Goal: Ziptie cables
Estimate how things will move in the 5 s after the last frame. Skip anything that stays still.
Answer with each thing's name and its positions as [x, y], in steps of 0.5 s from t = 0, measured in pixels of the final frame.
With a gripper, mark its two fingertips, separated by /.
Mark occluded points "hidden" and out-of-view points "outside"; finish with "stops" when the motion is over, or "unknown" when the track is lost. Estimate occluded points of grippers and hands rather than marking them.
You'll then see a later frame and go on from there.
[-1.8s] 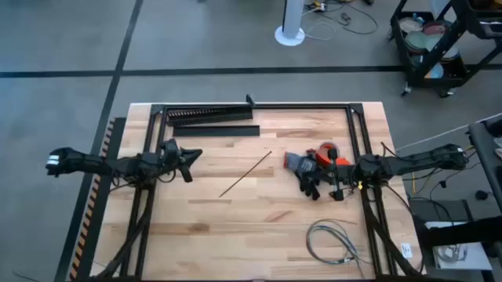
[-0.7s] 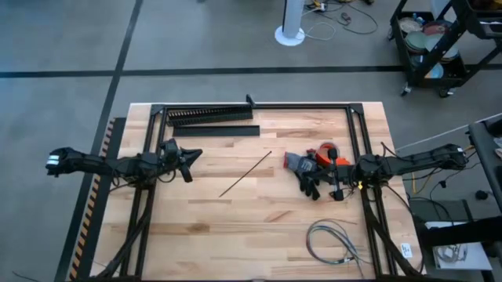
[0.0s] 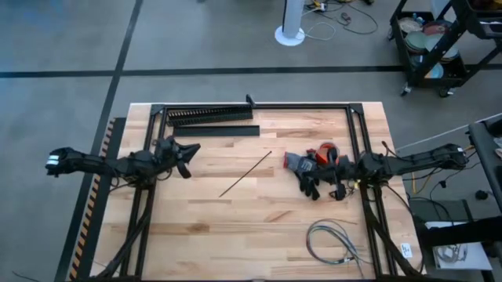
black zip tie: [246, 174] [246, 174] [246, 174] [246, 174] [246, 174] [246, 174] [242, 169] [239, 173] [242, 179] [241, 186] [234, 194]
left gripper: [200, 145]/[200, 146] [217, 145]/[217, 148] [237, 147]/[239, 152] [258, 152]/[261, 159] [260, 155]/[264, 161] [258, 157]/[262, 163] [261, 161]/[262, 162] [263, 162]/[264, 164] [271, 170]/[271, 172] [267, 180]/[267, 182] [261, 198]/[260, 199]
right gripper: [305, 172]/[305, 174] [300, 173]/[300, 175] [287, 190]/[287, 192] [288, 198]/[288, 201] [290, 197]/[289, 203] [291, 197]/[289, 203] [291, 198]/[290, 201] [291, 197]/[290, 201] [293, 190]/[289, 197] [282, 192]/[279, 199] [273, 201]/[272, 207]

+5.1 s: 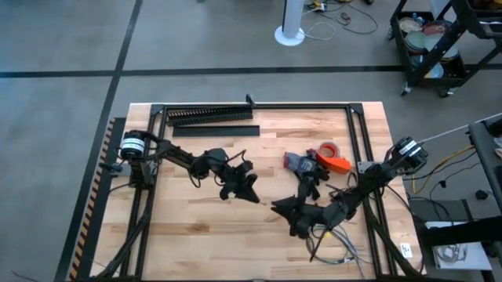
black zip tie: [233, 196] [224, 201] [223, 202] [225, 206] [226, 208] [227, 210] [227, 211] [225, 210] [226, 211] [227, 212] [230, 213]
left gripper: [260, 201]/[259, 203] [251, 211]/[251, 212] [248, 218]/[247, 219] [250, 223]/[249, 223] [252, 227]/[250, 228] [253, 231]/[252, 232] [254, 232]/[252, 233] [254, 232]/[252, 233] [254, 232]/[251, 233] [254, 231]/[251, 233] [256, 228]/[250, 232]
right gripper: [271, 203]/[271, 208] [264, 208]/[264, 210] [257, 223]/[257, 225] [255, 232]/[255, 235] [254, 234]/[255, 237] stops

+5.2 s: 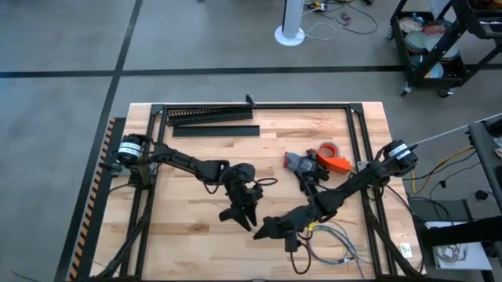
black zip tie: [231, 214] [234, 211] [232, 215] [231, 217] [228, 226] [227, 226] [227, 227] [228, 223] [231, 217] stops
right gripper: [253, 237]/[253, 239] [252, 233]/[253, 236] [252, 233]/[253, 235] [251, 232]/[252, 234] [248, 227]/[249, 230] [249, 225]/[249, 227] [249, 223]/[249, 224] [250, 221]/[250, 222] [251, 219]/[251, 221] [253, 217]/[253, 218] [253, 215]/[253, 217]

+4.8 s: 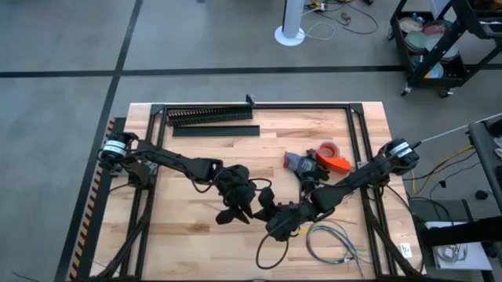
black zip tie: [234, 214] [231, 217] [229, 221] [228, 234] [224, 238] [221, 240] stops
left gripper: [253, 219]/[249, 224] [252, 220]/[250, 222] [248, 225]/[246, 226] [243, 237]/[241, 237] [242, 241]/[241, 242] [242, 243]/[240, 244] stops
right gripper: [253, 215]/[253, 216] [253, 215]/[253, 218] [253, 220]/[256, 223] [251, 235]/[252, 237] [245, 239]/[246, 242] [244, 237]/[245, 239] [245, 234]/[246, 236] [245, 239]/[246, 240] [243, 242]/[244, 244] stops

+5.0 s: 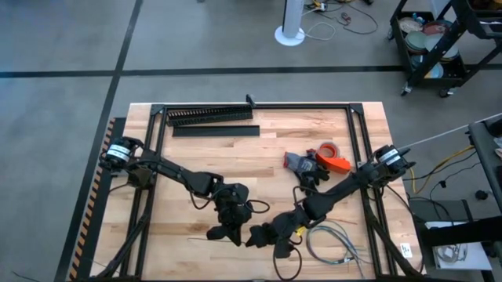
black zip tie: [220, 240] [219, 240] [219, 240] [222, 235] [227, 225] [252, 210] [271, 217] [290, 229] [309, 241] [311, 230] [303, 213]
left gripper: [240, 245]/[238, 246] [239, 245]/[238, 246] [239, 245]/[238, 246] [242, 242]/[236, 248] [237, 209]/[231, 221] [238, 188]/[237, 198] [249, 186]/[249, 196] [262, 190]/[262, 199] [275, 194]/[275, 202] [274, 197]/[273, 204] [271, 209]/[269, 214]
right gripper: [245, 244]/[246, 247] [244, 244]/[246, 246] [244, 244]/[246, 246] [244, 240]/[245, 242] [248, 224]/[249, 226] [273, 206]/[274, 207] [293, 207]/[294, 208] [312, 213]/[314, 214] [331, 219]/[333, 220] [338, 209]/[339, 210] [335, 195]/[336, 196]

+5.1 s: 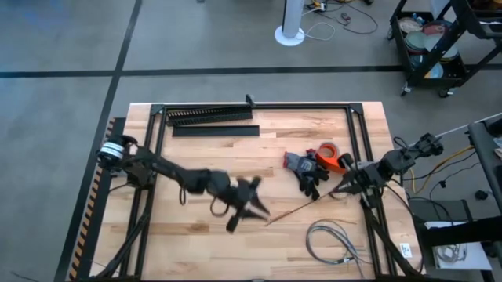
black zip tie: [299, 208] [296, 183] [296, 181] [296, 182] [296, 183] [294, 184] [287, 186] [280, 188] [278, 189] [273, 186] [259, 191]
coiled bundle of grey cables: [333, 244] [333, 244] [333, 244] [317, 238] [301, 232] [286, 227] [274, 224] [263, 221] [258, 220] [250, 211] [226, 201]
left gripper: [270, 214]/[267, 219] [301, 237]/[300, 243] [313, 248]/[308, 259] [298, 243]/[294, 251] [283, 237]/[280, 242] [269, 234]/[267, 236] [261, 235]/[259, 238] [253, 235]/[250, 239] [251, 235]/[248, 238] [239, 219]/[238, 221] [214, 193]/[213, 195]
right gripper: [332, 191]/[333, 193] [322, 172]/[322, 173] [322, 169]/[322, 171] [321, 170]/[321, 172] [321, 171]/[321, 172] [320, 172]/[320, 174] [314, 177]/[314, 178] [308, 181]/[308, 182] [306, 183]/[306, 184] [302, 184]/[302, 185] [289, 191]/[289, 193]

